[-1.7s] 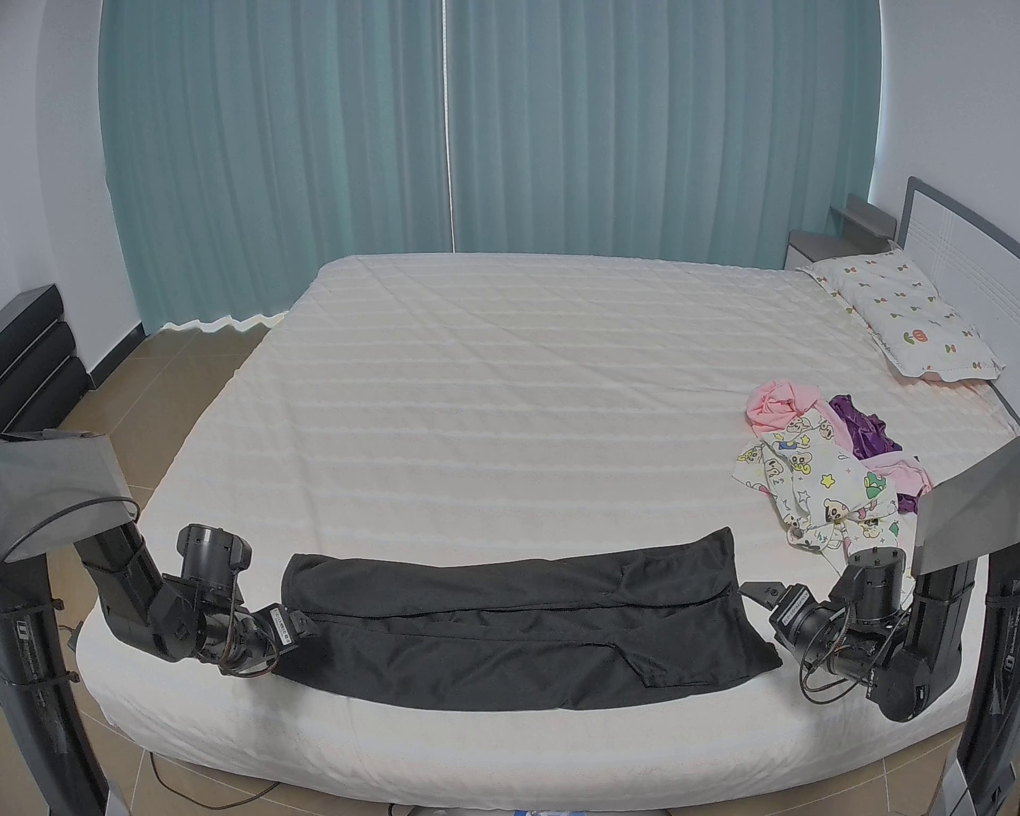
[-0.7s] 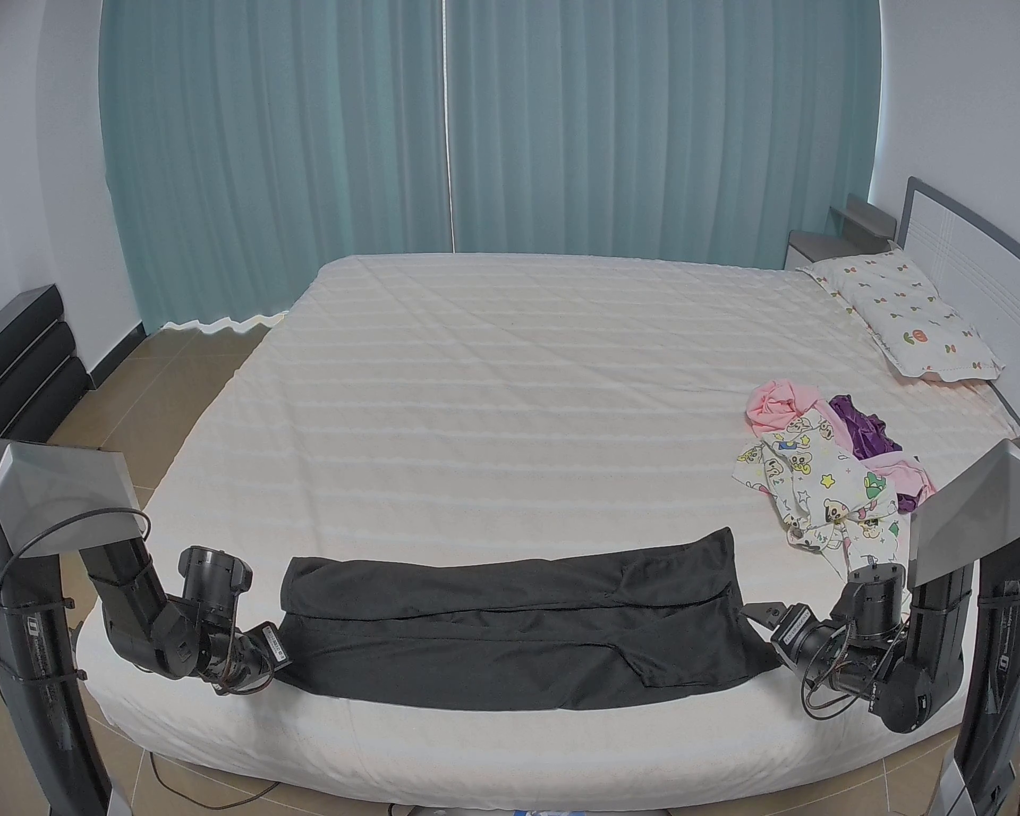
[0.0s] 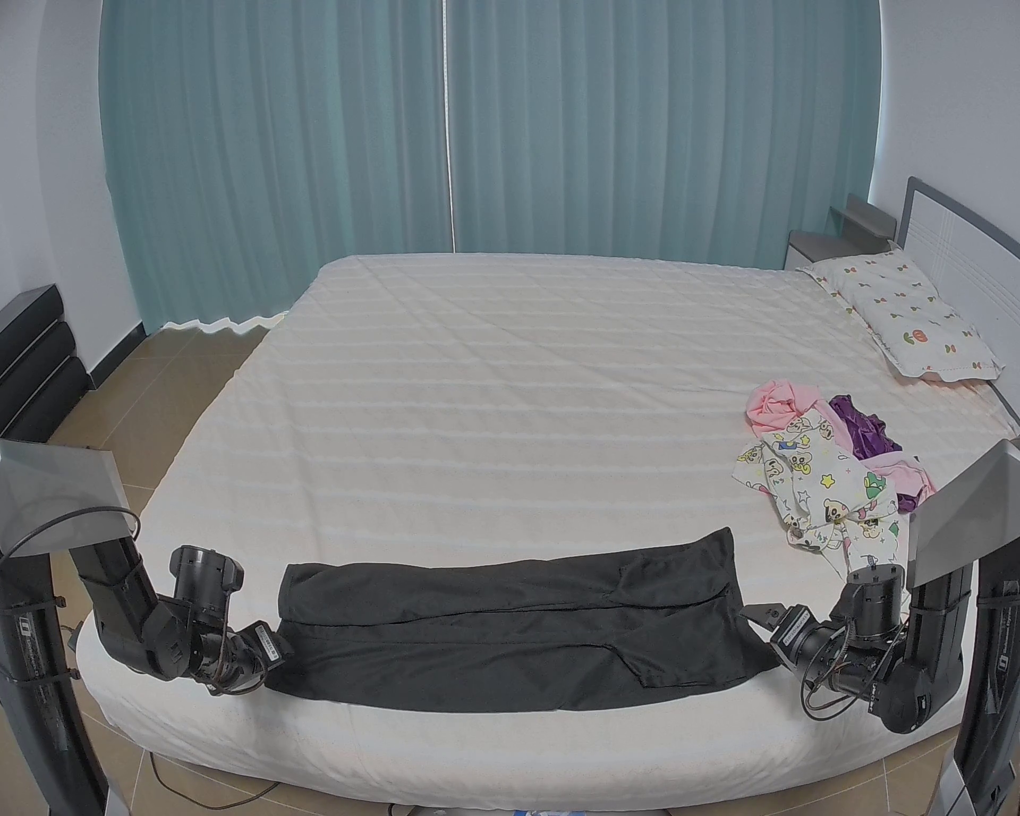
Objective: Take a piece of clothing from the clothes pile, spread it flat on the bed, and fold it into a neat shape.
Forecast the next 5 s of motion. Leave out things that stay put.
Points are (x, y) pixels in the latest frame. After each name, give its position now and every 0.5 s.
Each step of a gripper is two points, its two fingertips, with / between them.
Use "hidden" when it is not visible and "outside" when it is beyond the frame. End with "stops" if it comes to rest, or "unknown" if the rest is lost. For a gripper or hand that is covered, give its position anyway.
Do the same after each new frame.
black trousers: (524, 630) (524, 630) (524, 630) (524, 627) (522, 613) (521, 604) (521, 604) (521, 604) (521, 604) (518, 601) (511, 588)
robot's left gripper: (244, 672)/(293, 646) (257, 625)/(313, 596) (262, 623)/(318, 595) (262, 623)/(318, 594) (261, 625)/(317, 596) (275, 603)/(329, 574) (282, 595)/(339, 579) (291, 600)/(347, 588) (314, 600)/(319, 600) (302, 594)/(307, 593) (292, 585)/(297, 584)

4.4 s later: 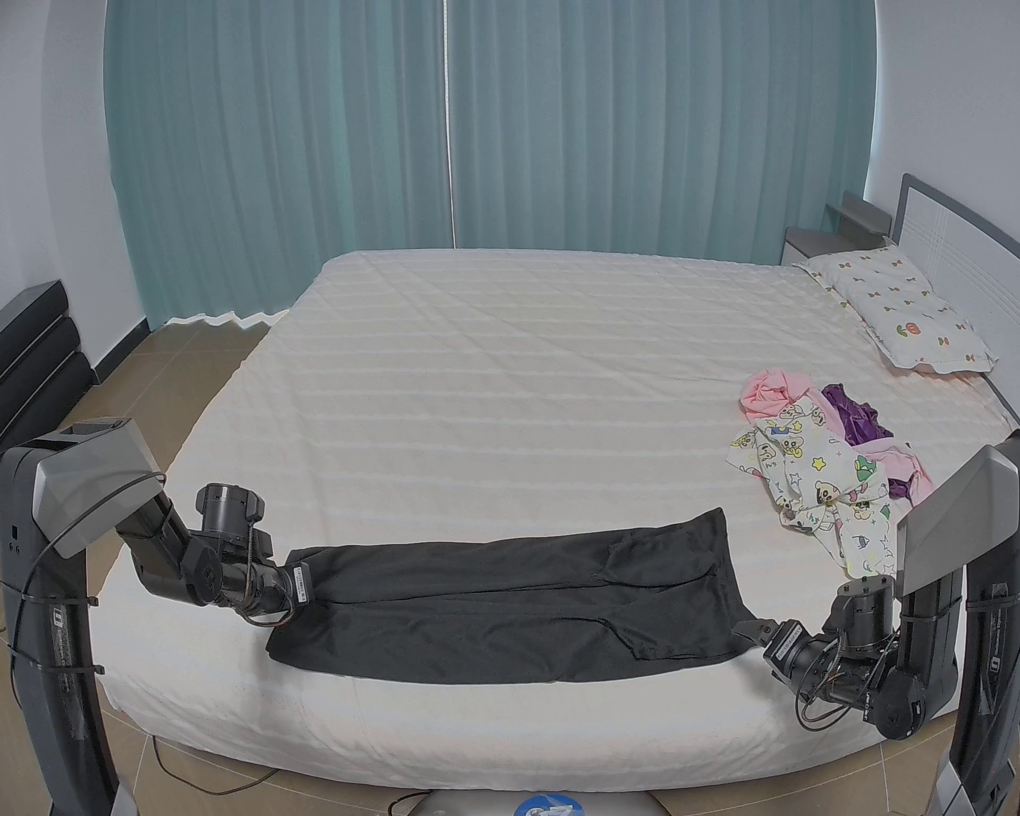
black trousers: (520, 604) (513, 590) (507, 582) (509, 579) (517, 578) (510, 577) (479, 576) (448, 576) (428, 579) (427, 583) (442, 584)
robot's left gripper: (305, 595)/(309, 594) (294, 586)/(299, 585) (287, 572)/(292, 571) (311, 550)/(316, 548) (354, 542)/(358, 540) (372, 537)/(377, 535) (393, 522)/(399, 520) (444, 517)/(449, 515) (467, 519)/(473, 516) (460, 529)/(523, 486) (394, 546)/(449, 493)

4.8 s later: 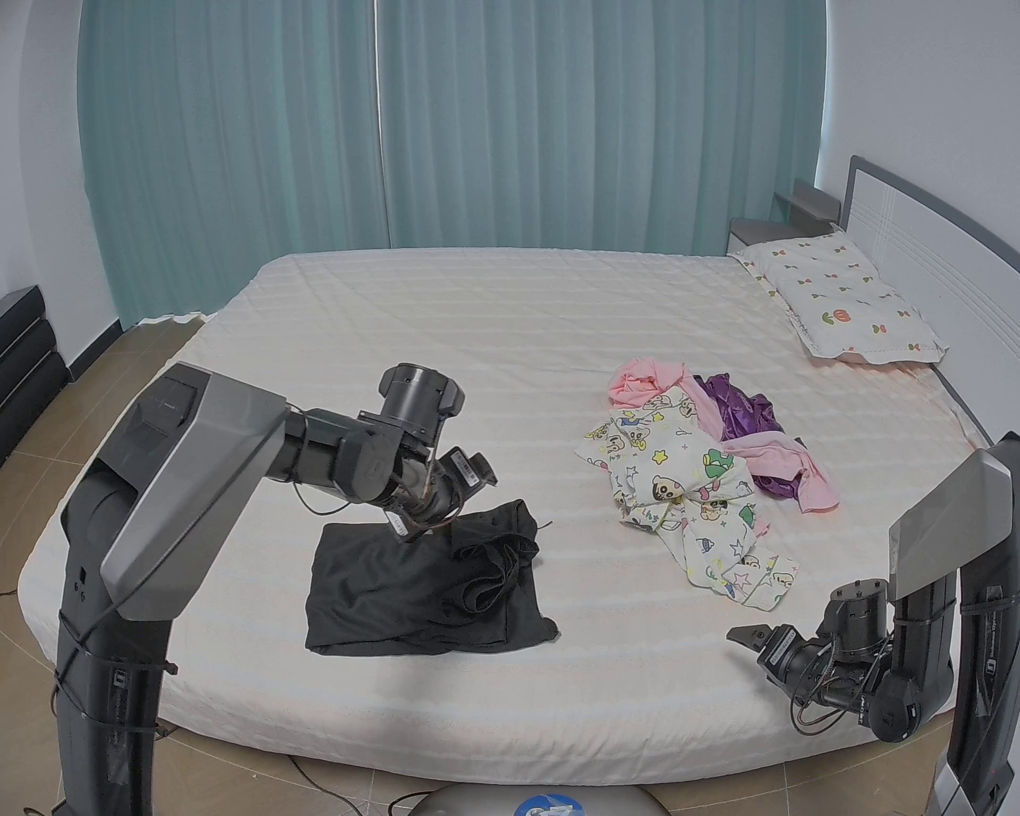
black trousers: (427, 583) (464, 585) (501, 587) (540, 590) (582, 593) (601, 605) (602, 618) stops
robot's left gripper: (423, 532)/(484, 485) (355, 554)/(401, 494) (324, 577)/(362, 515) (312, 579)/(347, 517) (312, 578)/(346, 517) (312, 585)/(346, 524) stops
robot's right gripper: (733, 630)/(771, 671) (731, 631)/(768, 672) (703, 611)/(744, 649) (639, 598)/(695, 624) (631, 578)/(691, 600) (639, 588)/(701, 608) (653, 619)/(705, 629) (710, 637)/(714, 638) (740, 644)/(743, 644) (713, 600)/(768, 612) (648, 568)/(703, 593)

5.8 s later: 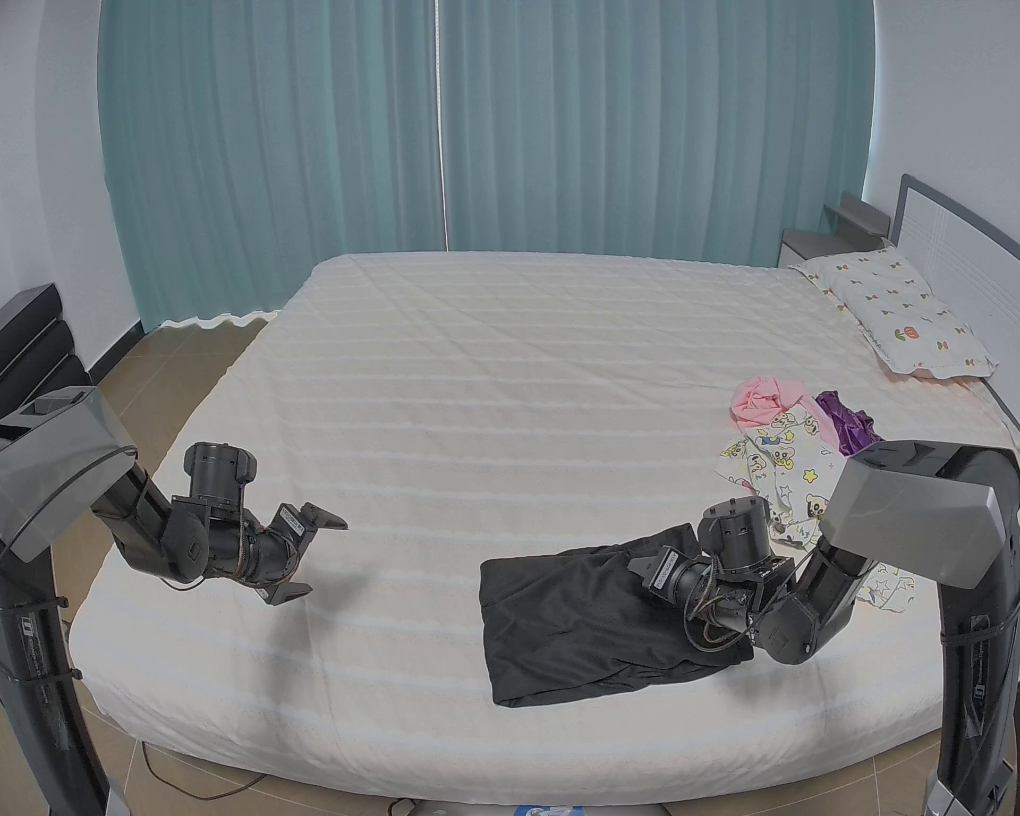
robot's right gripper: (642, 561)/(664, 574) (686, 530)/(689, 532) (704, 519)/(706, 521) (697, 509)/(737, 547) (703, 578)/(751, 598) (737, 626)/(740, 627) (742, 637)/(754, 638) (724, 585)/(771, 598) (689, 519)/(726, 538) (700, 524)/(702, 525) (709, 523)/(712, 525)

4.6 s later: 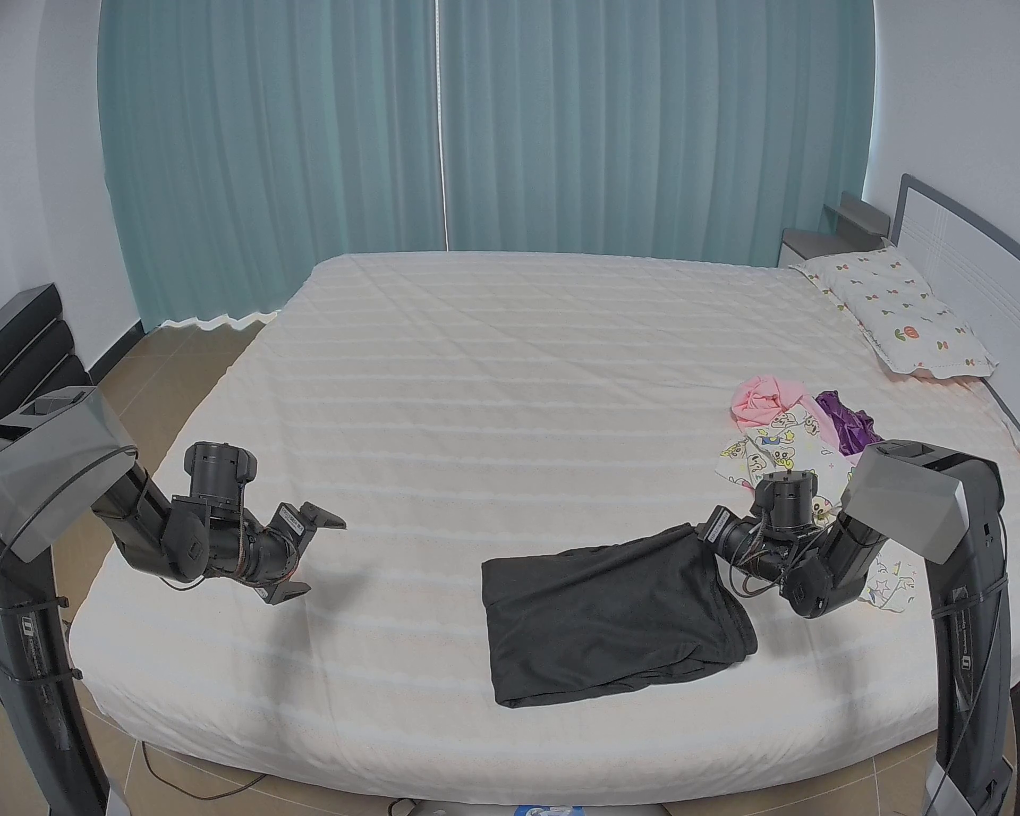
black trousers: (610, 618) (614, 618) (614, 618) (614, 618) (614, 618) (617, 618) (618, 618) (617, 612) (614, 585) (588, 585) (541, 590)
robot's right gripper: (702, 523)/(704, 524) (706, 521)/(716, 529) (695, 528)/(735, 559) (704, 600)/(747, 616) (740, 633)/(742, 634) (756, 642)/(758, 642) (741, 617)/(780, 634) (745, 595)/(771, 637) (742, 602)/(769, 644) stops

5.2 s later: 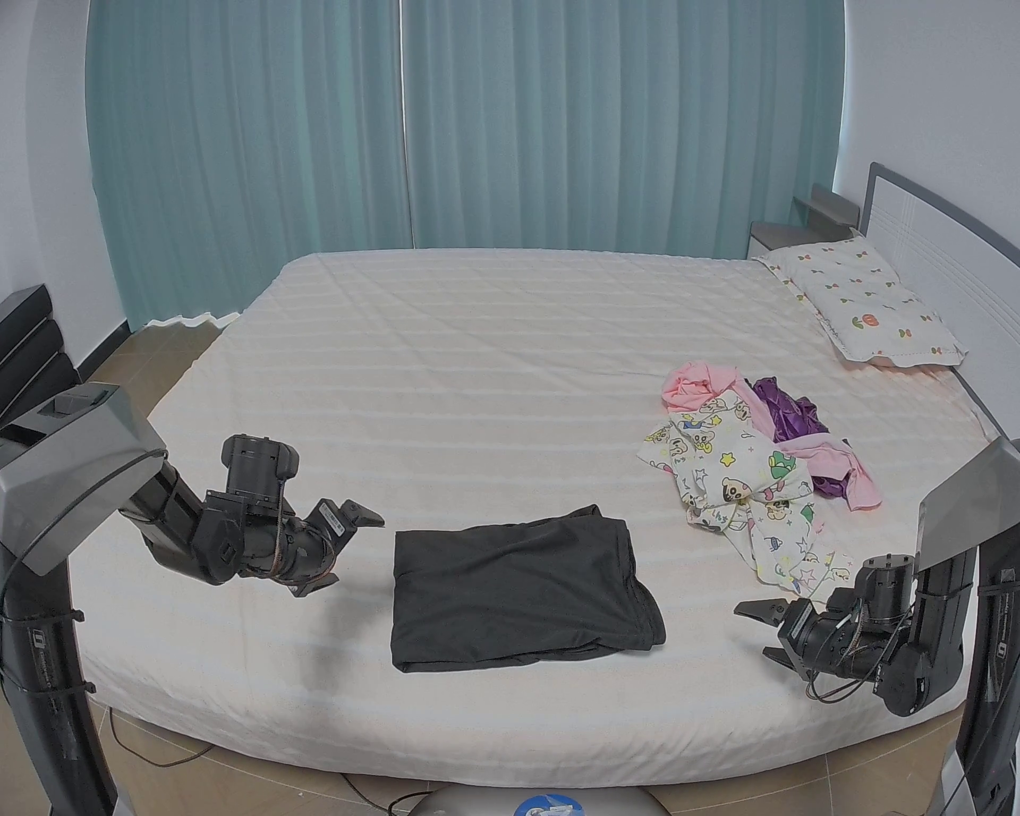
black trousers: (521, 593) (521, 598) (521, 598) (520, 598) (518, 598) (512, 599) (506, 600) (501, 606) (496, 612) stops
robot's left gripper: (338, 575)/(383, 524) (372, 597)/(431, 567) (396, 594)/(456, 571) (416, 598)/(447, 586) (422, 594)/(426, 593) (408, 585)/(412, 583) (391, 575)/(395, 573) (375, 576)/(379, 573) (370, 579)/(374, 577) (343, 603)/(396, 565) (319, 608)/(366, 561)
robot's right gripper: (740, 605)/(767, 646) (740, 605)/(767, 646) (740, 606)/(767, 647) (740, 606)/(767, 647) (739, 607)/(767, 648) (739, 607)/(767, 648) (737, 609)/(765, 650) (737, 610)/(765, 650) (736, 610)/(764, 650) (704, 594)/(741, 629) (593, 615)/(652, 627)

